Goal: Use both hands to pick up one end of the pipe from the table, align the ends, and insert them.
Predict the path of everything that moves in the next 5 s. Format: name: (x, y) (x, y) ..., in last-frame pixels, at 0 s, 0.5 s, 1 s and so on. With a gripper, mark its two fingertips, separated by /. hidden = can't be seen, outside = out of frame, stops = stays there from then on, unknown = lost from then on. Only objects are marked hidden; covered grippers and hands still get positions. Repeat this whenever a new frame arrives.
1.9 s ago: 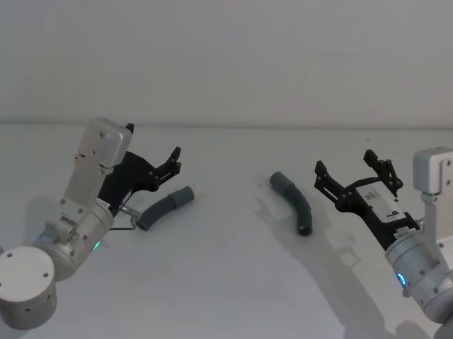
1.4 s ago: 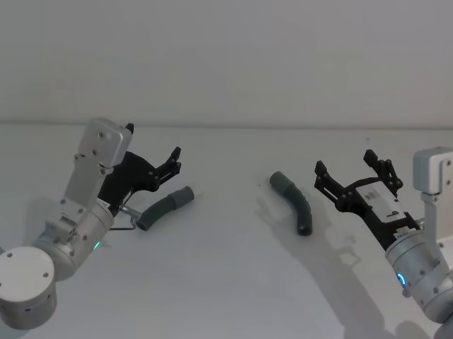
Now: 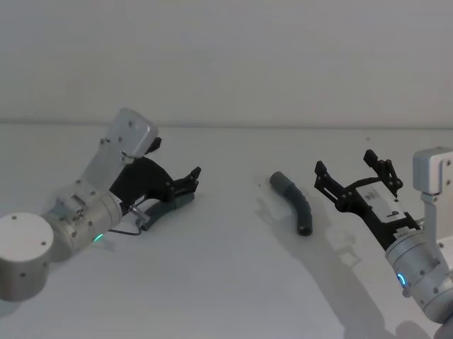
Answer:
robot's left gripper: (160, 138)/(198, 168) (170, 157)/(200, 190) (167, 164)/(195, 197) (157, 169)/(185, 201) (156, 172)/(184, 203) (156, 178)/(184, 208) (158, 179)/(185, 208) (161, 183)/(189, 211) (165, 185)/(190, 210) (171, 190)/(186, 204) (172, 192)/(183, 202)

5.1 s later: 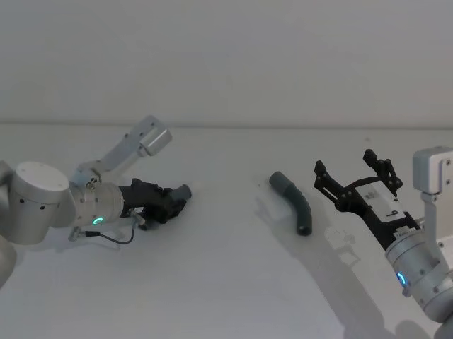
robot's right gripper: (319, 165)/(366, 153) (300, 160)/(345, 141) (276, 169)/(314, 145) (274, 174)/(310, 153) (274, 187)/(309, 167) (278, 198)/(313, 179) (278, 204)/(312, 186) (277, 209)/(311, 192) (277, 212)/(312, 195) (282, 209)/(306, 198) (290, 206)/(300, 202)

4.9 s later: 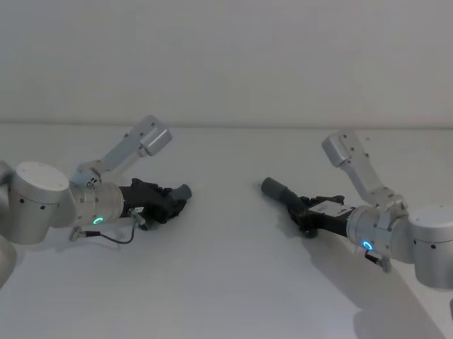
gray hose with white connector: (168, 203) (168, 203) (178, 202) (184, 185) (184, 175) (177, 174) (183, 181) (183, 184) (178, 184) (176, 186) (179, 188)
gray hose with wide socket: (292, 203) (292, 203) (290, 194) (286, 168) (285, 156) (284, 169) (275, 183) (272, 197) (273, 204) (272, 200) (272, 198)
robot's left gripper: (172, 192)/(183, 202) (172, 192)/(183, 202) (182, 191)/(192, 201) (198, 168)/(207, 180) (190, 161)/(198, 175) (186, 163)/(192, 178) (195, 169)/(198, 186) (195, 172)/(197, 190) (190, 172)/(191, 191) (189, 175)/(190, 194) (191, 177)/(192, 196)
robot's right gripper: (289, 206)/(300, 201) (290, 206)/(300, 202) (287, 197)/(297, 192) (284, 168)/(293, 162) (286, 158)/(294, 149) (285, 176)/(291, 166) (277, 190)/(282, 179) (274, 205)/(279, 193) (275, 212)/(279, 200) (275, 208)/(279, 196) (274, 206)/(279, 195)

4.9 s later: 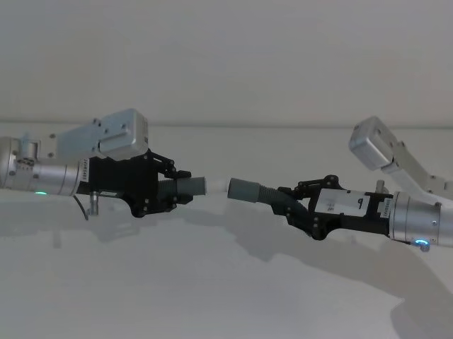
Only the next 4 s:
gray hose with wide socket: (272, 198) (271, 201) (271, 200) (272, 196) (273, 194) (271, 194) (268, 192) (265, 190) (262, 188)
robot's right gripper: (274, 206)/(279, 194) (273, 210)/(278, 199) (273, 208)/(278, 197) (274, 203)/(279, 192) (275, 201)/(280, 191) (274, 201)/(279, 191) (271, 200)/(276, 189) (268, 195)/(273, 184) (264, 194)/(269, 184)

